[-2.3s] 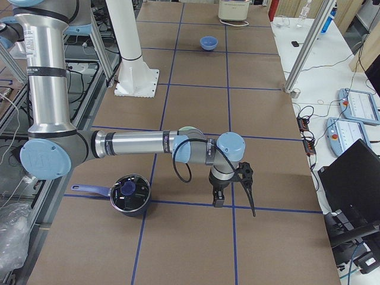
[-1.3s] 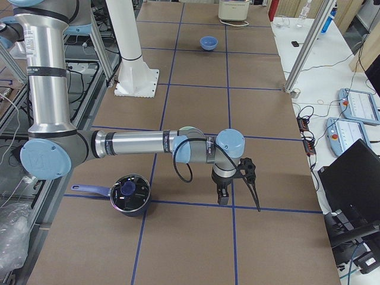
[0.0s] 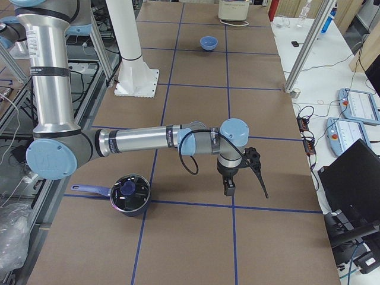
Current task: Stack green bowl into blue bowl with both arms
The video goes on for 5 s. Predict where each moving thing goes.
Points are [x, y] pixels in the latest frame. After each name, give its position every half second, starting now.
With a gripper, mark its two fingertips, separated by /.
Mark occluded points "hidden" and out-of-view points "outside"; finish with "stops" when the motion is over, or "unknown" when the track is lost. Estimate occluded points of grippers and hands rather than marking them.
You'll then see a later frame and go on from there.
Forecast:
blue bowl: [208, 43] [208, 43] [208, 43] [208, 43] [209, 46] [210, 53] [212, 61] [210, 70] [207, 79] stops
robot's left gripper: outside/[217, 1] [219, 9]/[216, 13] [214, 25]/[212, 30] [211, 35]/[209, 39] [209, 39]/[209, 40] [213, 40]/[212, 41] [213, 53]/[213, 53] [208, 70]/[208, 70] [206, 74]/[206, 74] [206, 73]/[206, 75] [208, 64]/[208, 70]
robot's right gripper: [222, 173]/[227, 193] [224, 162]/[228, 181] [226, 150]/[229, 167] [225, 149]/[228, 165] [225, 149]/[228, 165] [225, 149]/[228, 165] [225, 148]/[228, 165] stops

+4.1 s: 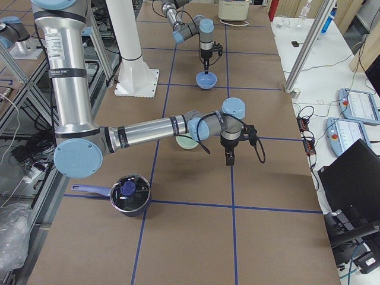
green bowl: [188, 138] [188, 138] [188, 138] [188, 138] [188, 138] [188, 138] [189, 138] [191, 136] [199, 123] [207, 109] [209, 95]
robot's left gripper: [206, 74]/[206, 74] [206, 72]/[206, 76] [210, 60]/[210, 66] [222, 35]/[220, 40] [221, 12]/[218, 17] [216, 2]/[212, 7] [215, 2]/[211, 6] [215, 2]/[211, 6] [214, 2]/[211, 6] outside/[210, 3] outside/[205, 1]
robot's right gripper: [226, 147]/[228, 164] [226, 147]/[229, 164] [227, 145]/[230, 162] [224, 137]/[229, 152] [216, 131]/[222, 145] [202, 136]/[209, 150] [195, 141]/[200, 152] [194, 148]/[195, 149] [194, 142]/[195, 142] [207, 122]/[207, 123] [215, 95]/[216, 96]

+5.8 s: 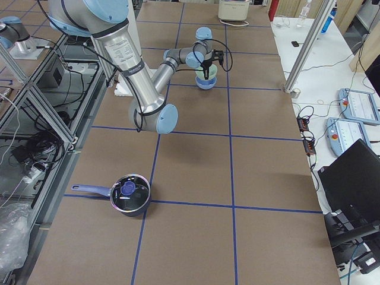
green bowl: [206, 72] [206, 75] [205, 77] stops
robot's right gripper: [206, 78]/[206, 79] [206, 82]/[206, 83] [205, 84]/[205, 85] [205, 85]/[205, 85] [205, 85]/[205, 85] [205, 85]/[205, 85] [207, 81]/[208, 88] [216, 76]/[216, 88] [228, 86]/[230, 98] [232, 124]/[237, 138] [216, 166]/[222, 184]

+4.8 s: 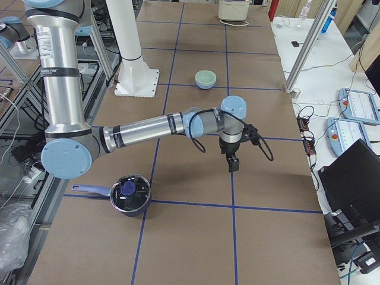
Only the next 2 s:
robot's right gripper: [224, 153]/[231, 170] [205, 179]/[209, 199] [203, 182]/[207, 202] stops

